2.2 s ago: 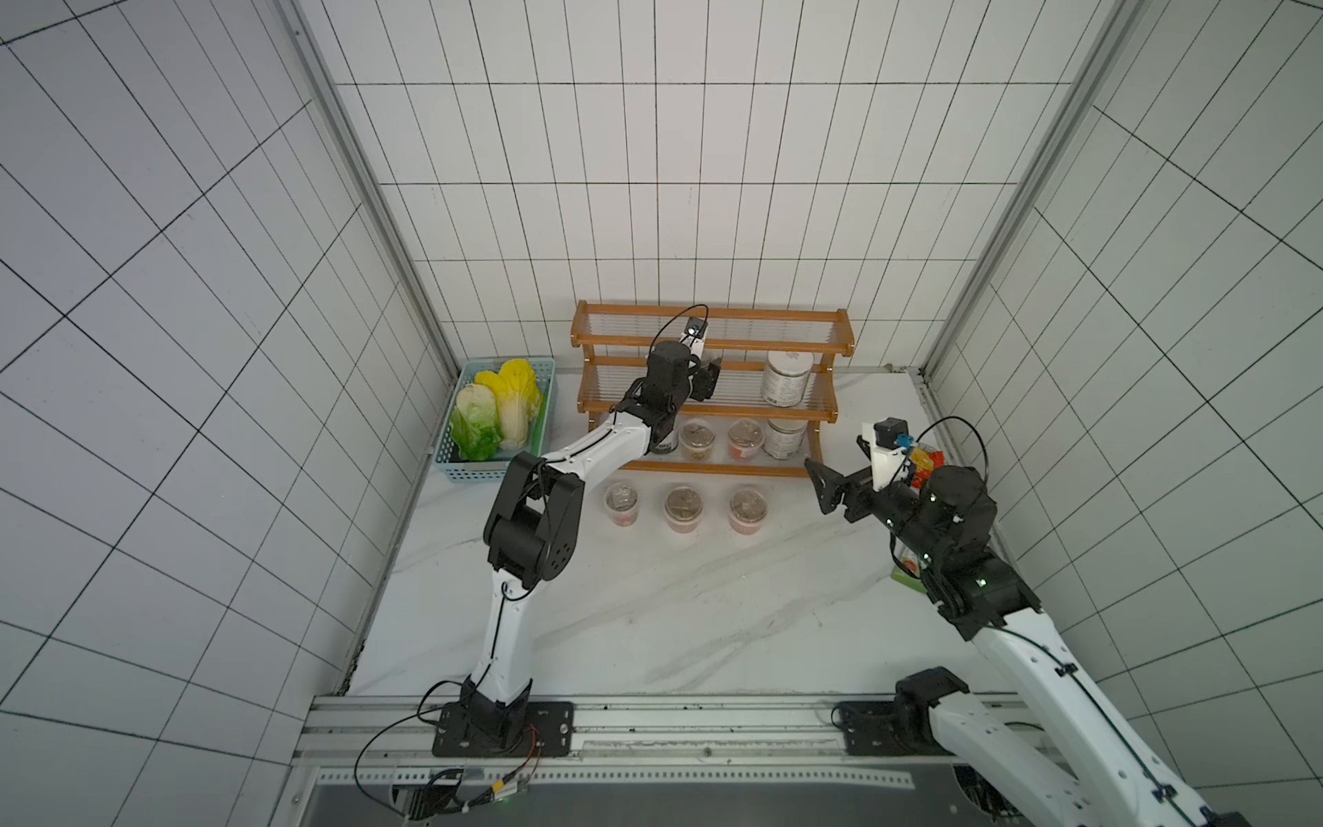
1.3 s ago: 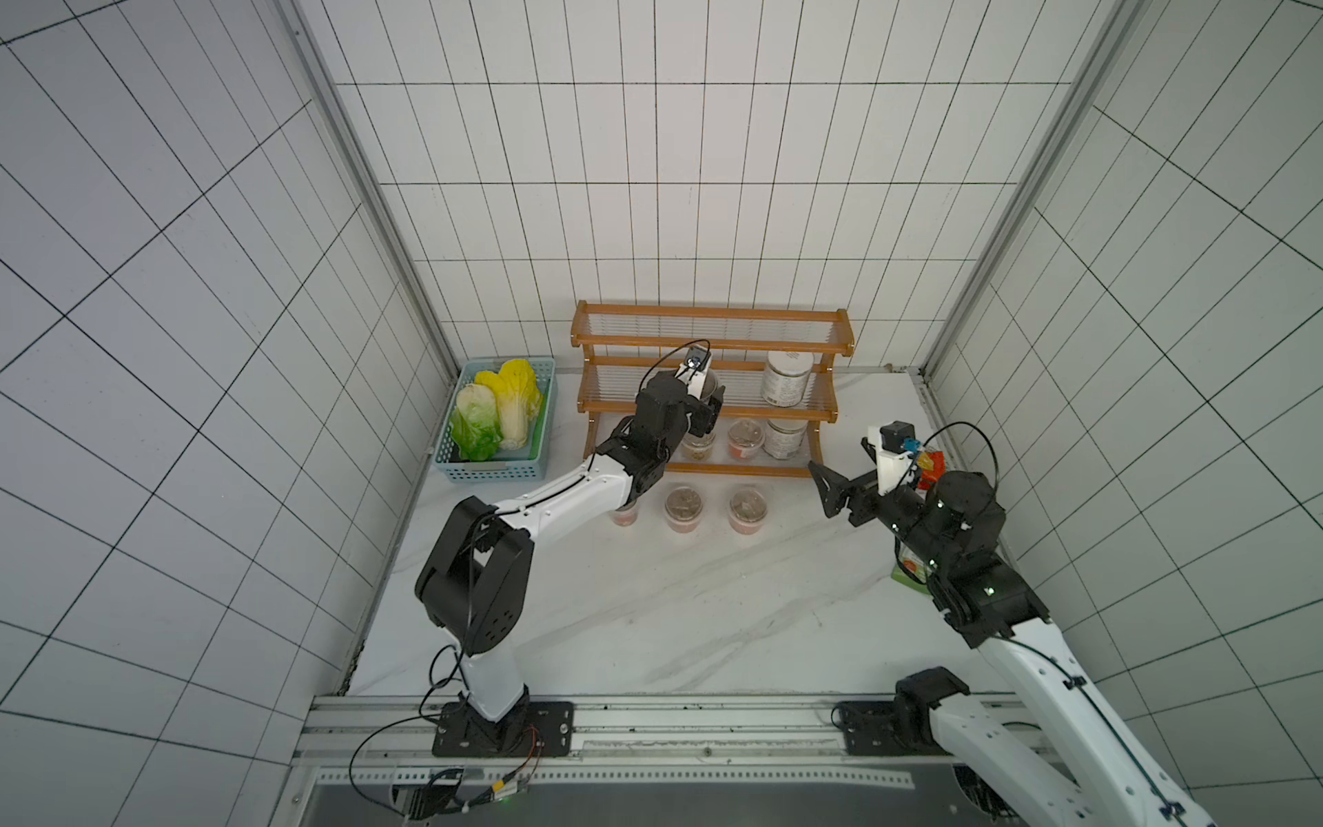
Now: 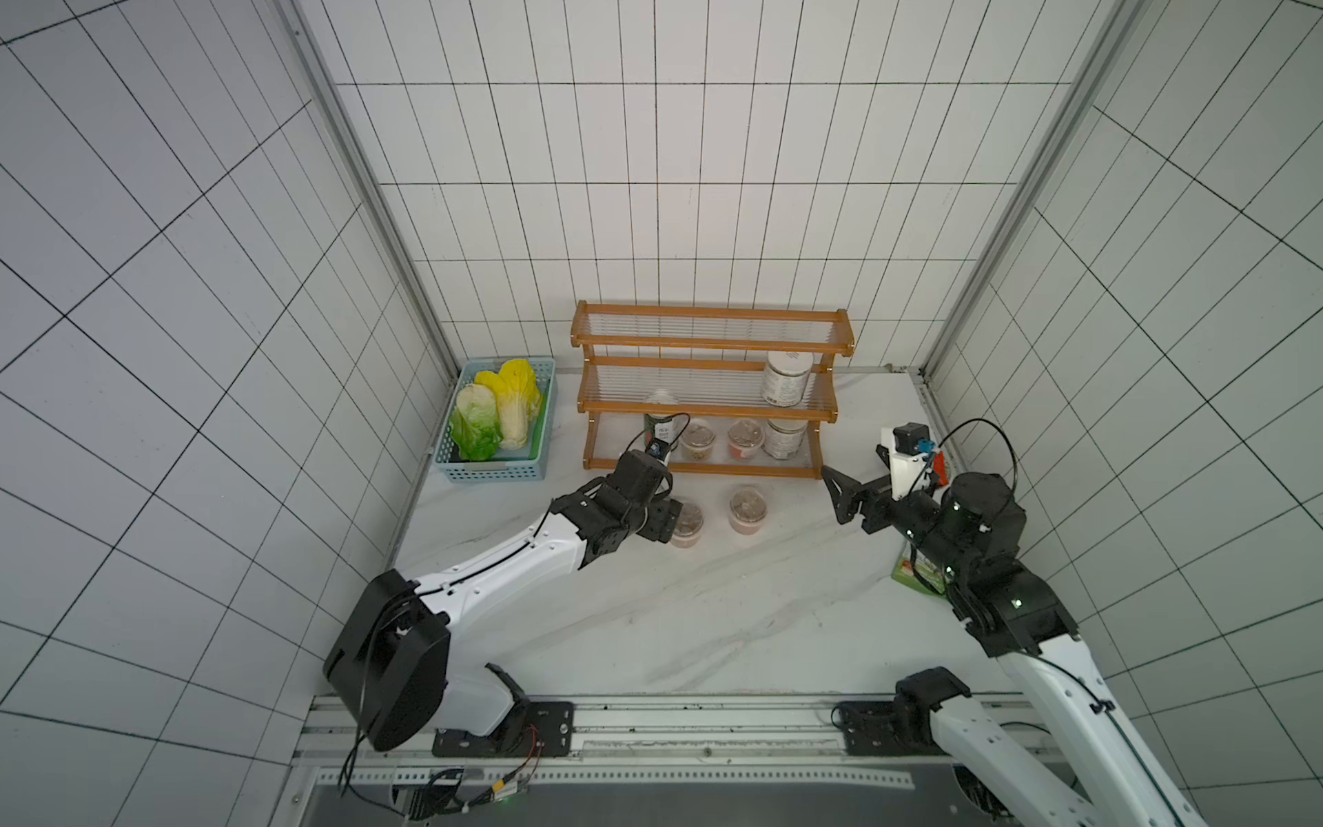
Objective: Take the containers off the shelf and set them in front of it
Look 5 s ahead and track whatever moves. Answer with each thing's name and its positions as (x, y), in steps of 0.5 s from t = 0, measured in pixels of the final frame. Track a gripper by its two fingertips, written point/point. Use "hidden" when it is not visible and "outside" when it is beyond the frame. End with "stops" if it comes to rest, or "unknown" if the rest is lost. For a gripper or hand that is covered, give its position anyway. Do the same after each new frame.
clear tub of greenish seeds: hidden (651, 504) (651, 504) (652, 502) (655, 488) (665, 466) (729, 490) (787, 520) (806, 522) stops
robot's left gripper: (628, 491)/(671, 509) (617, 470)/(657, 488) (632, 477)/(664, 498) (636, 485)/(663, 505) (641, 484)/(662, 499) (635, 441)/(660, 449) (695, 503)/(719, 499) (767, 546)/(789, 534) (797, 536)/(817, 519) stops
robot's right gripper: (823, 468)/(876, 449) (821, 470)/(874, 451) (821, 471)/(874, 451) (821, 470)/(874, 451) (820, 470)/(873, 450) (820, 469)/(873, 449) (845, 460)/(904, 452) (873, 464)/(938, 463) (885, 464)/(952, 465) stops

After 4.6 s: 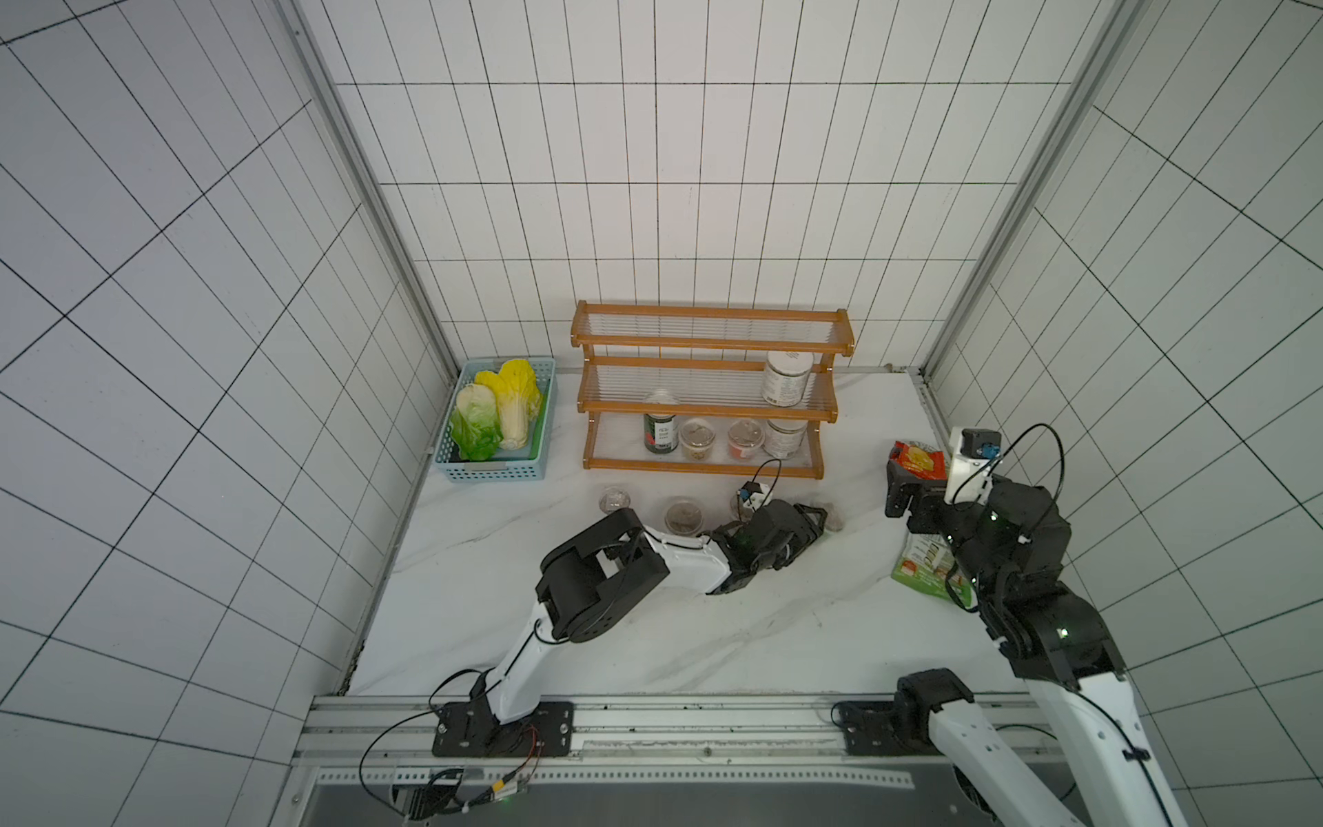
robot's left gripper: (805, 535)/(824, 518) (799, 542)/(825, 519) (783, 543)/(820, 519) (702, 537)/(748, 534) (685, 559)/(730, 566) (688, 546)/(731, 552) (689, 537)/(731, 543) (637, 531)/(682, 530) (598, 533)/(642, 522) (590, 515)/(635, 505) (585, 457)/(633, 455)
robot's right gripper: (889, 464)/(958, 465) (890, 464)/(959, 465) (889, 464)/(957, 465) (850, 467)/(908, 460) (833, 474)/(887, 467) (826, 501)/(878, 500) (814, 544)/(863, 548) (812, 552)/(862, 556) (810, 537)/(861, 541) (814, 515)/(865, 519) (794, 455)/(843, 452)

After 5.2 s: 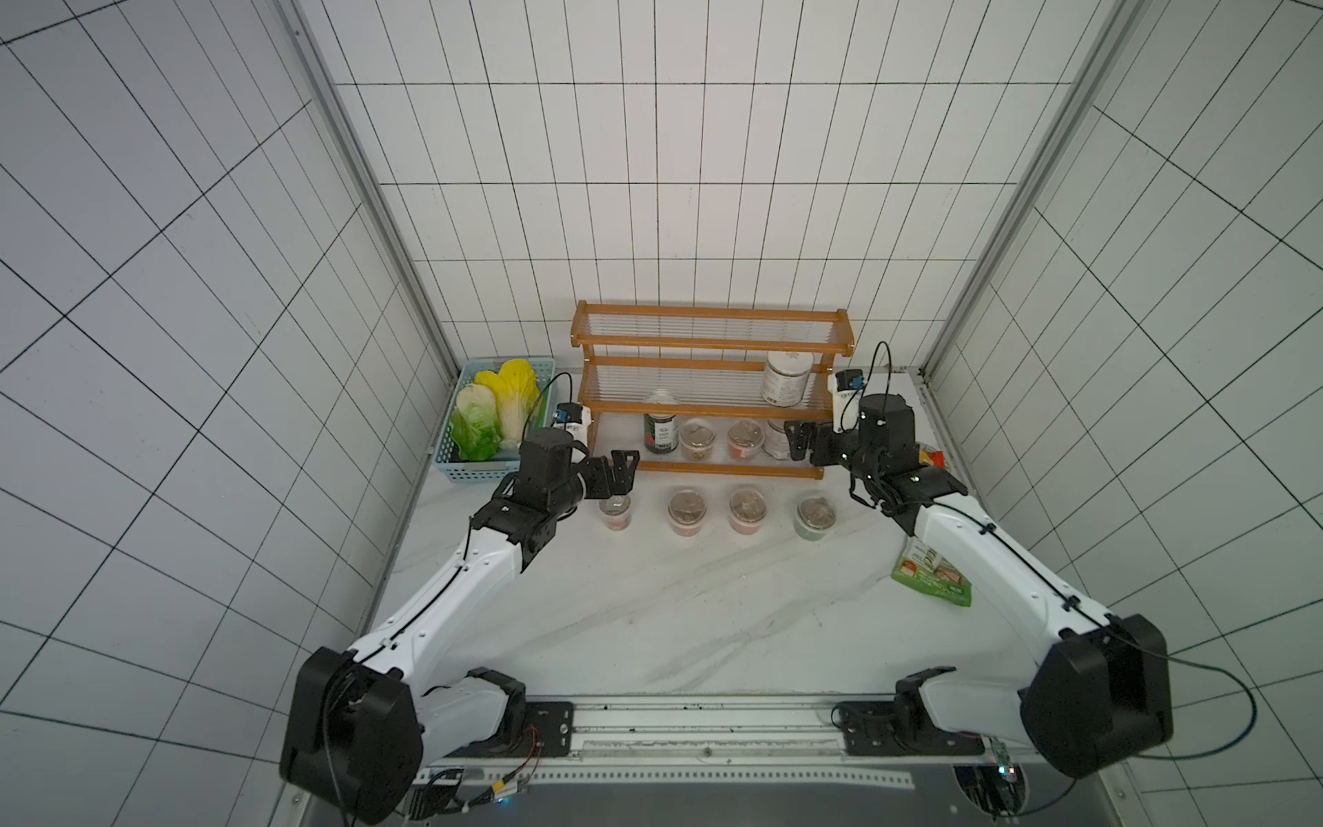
white can: (788, 378) (788, 378) (788, 378) (775, 380) (729, 425) (661, 502) (614, 557) stops
robot's left gripper: (587, 458)/(633, 456) (584, 459)/(630, 457) (586, 462)/(631, 460) (587, 466)/(632, 463) (578, 468)/(622, 462) (551, 459)/(595, 446) stops
robot's right gripper: (787, 424)/(836, 421) (775, 388)/(821, 381) (764, 369)/(807, 358) (757, 373)/(792, 358) (718, 402)/(750, 374) (630, 533)/(650, 487) (595, 578)/(612, 534) (586, 579)/(606, 530) (612, 544)/(642, 496) (648, 453)/(692, 436) (649, 438)/(692, 424)

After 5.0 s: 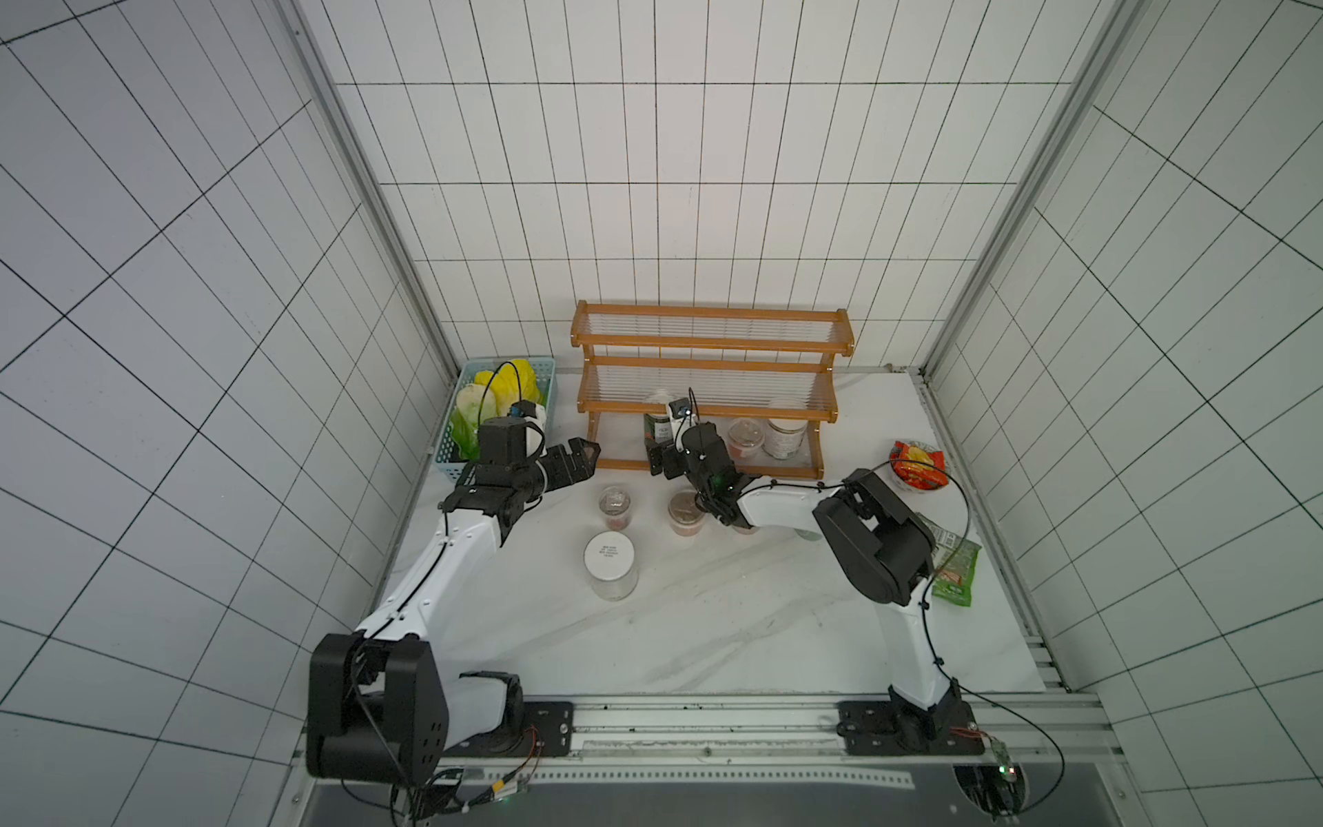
robot's left gripper: (553, 464)/(595, 450) (555, 467)/(596, 453) (557, 468)/(597, 454) (558, 469)/(598, 454) (556, 468)/(595, 453) (554, 465)/(592, 450) (558, 463)/(596, 449) (617, 430)/(659, 435) (625, 404)/(667, 408) (630, 395)/(671, 401) (638, 395)/(667, 401)
robot's right gripper: (649, 438)/(692, 424) (651, 426)/(692, 410) (642, 419)/(679, 399) (642, 412)/(677, 396) (646, 412)/(670, 401) (642, 418)/(669, 403) (667, 427)/(707, 411) (767, 422)/(820, 410) (812, 417)/(864, 414) stops

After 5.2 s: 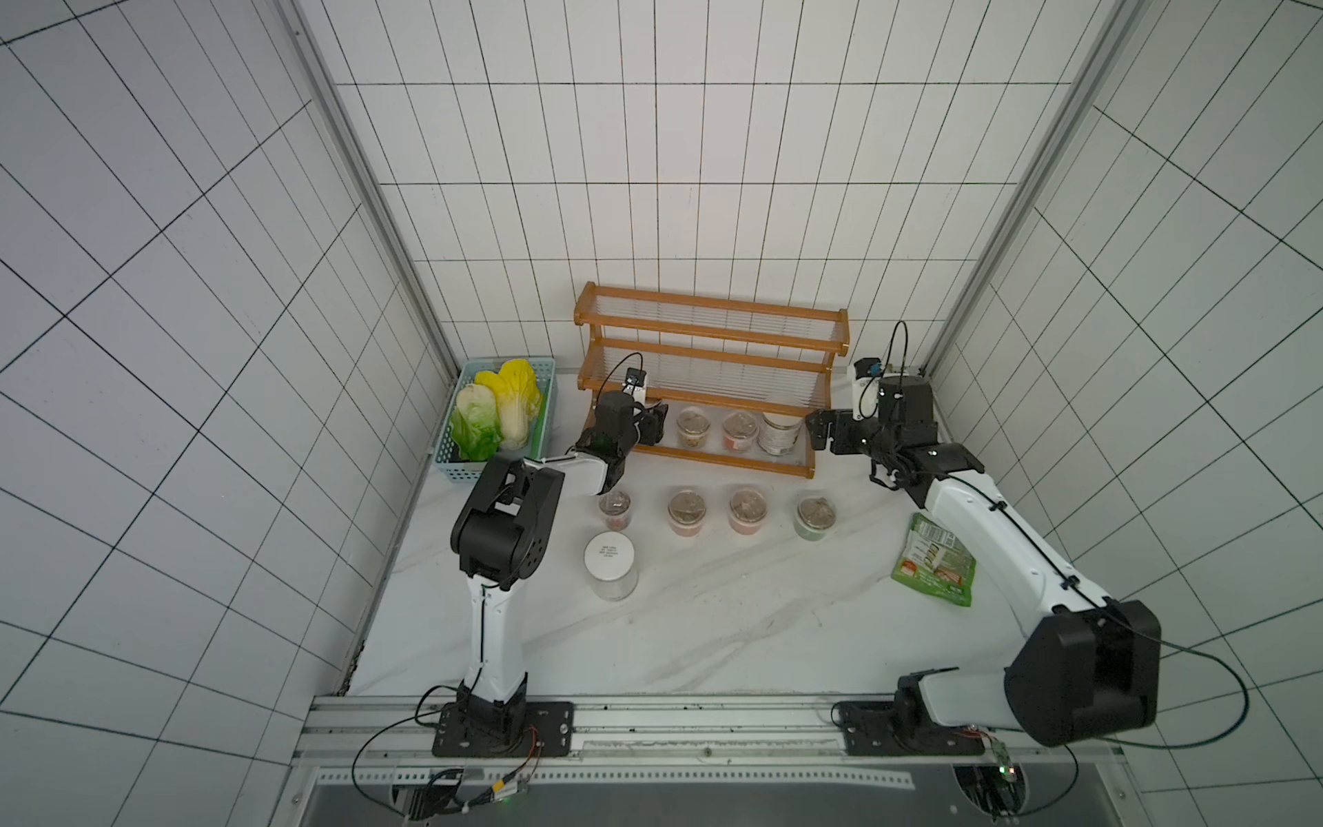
green-labelled tin can: (647, 413) (643, 420) (664, 495) (682, 557) (685, 570) stops
robot's left gripper: (634, 401)/(664, 408) (628, 411)/(661, 420) (656, 479)/(694, 491) (666, 542)/(704, 555) (671, 549)/(710, 560) (659, 546)/(711, 561) (627, 475)/(681, 482) (651, 436)/(694, 448) (665, 422)/(705, 436) (675, 406)/(714, 419) (677, 416)/(712, 429)

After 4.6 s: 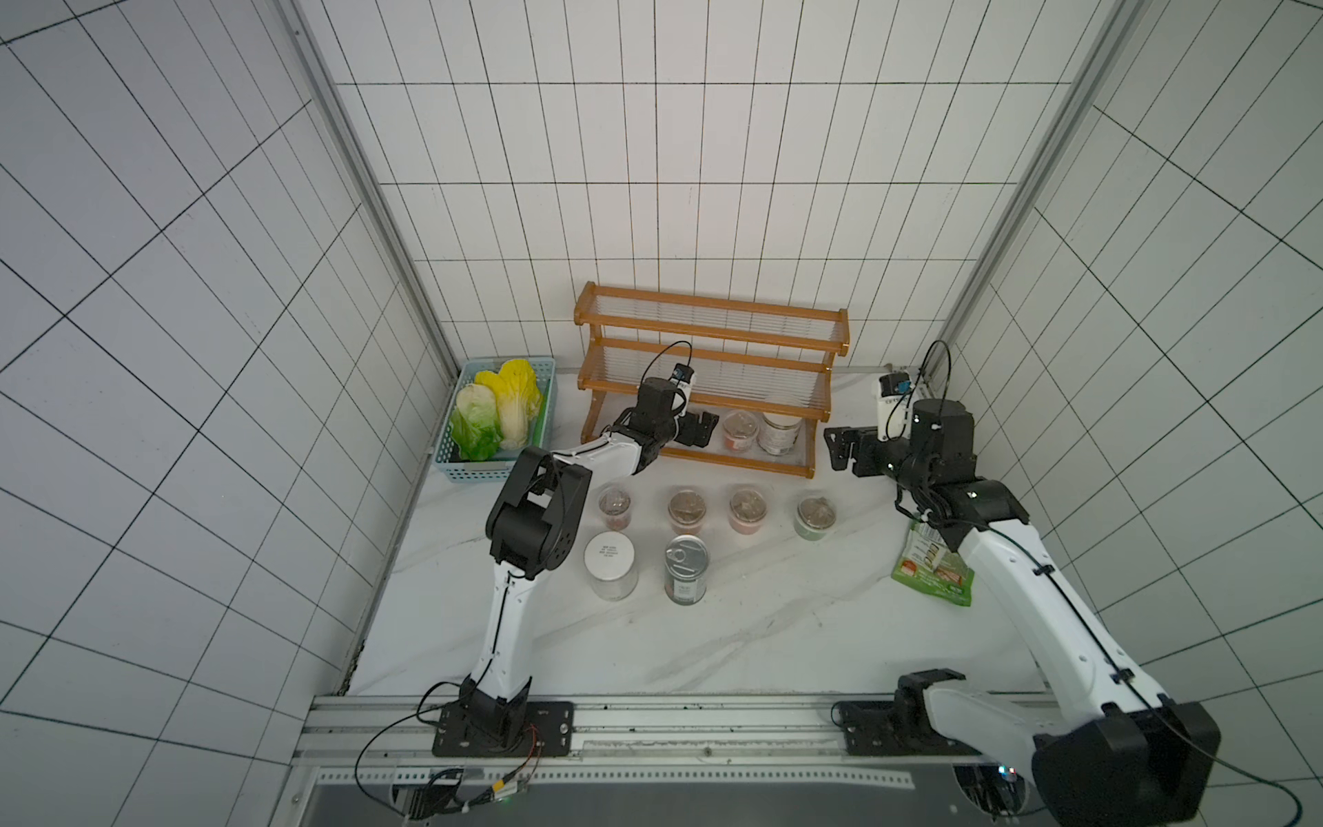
clear tub of brown grains: (692, 428) (692, 428) (691, 428) (681, 445) (734, 507) hidden hidden (746, 591) stops
robot's left gripper: (677, 406)/(715, 419) (678, 417)/(710, 428) (676, 420)/(705, 431) (663, 428)/(696, 439) (713, 496)/(749, 516) (745, 555)/(782, 575) (734, 563)/(775, 580) (736, 557)/(783, 576) (708, 471)/(758, 485) (709, 435)/(753, 449) (715, 427)/(756, 442)

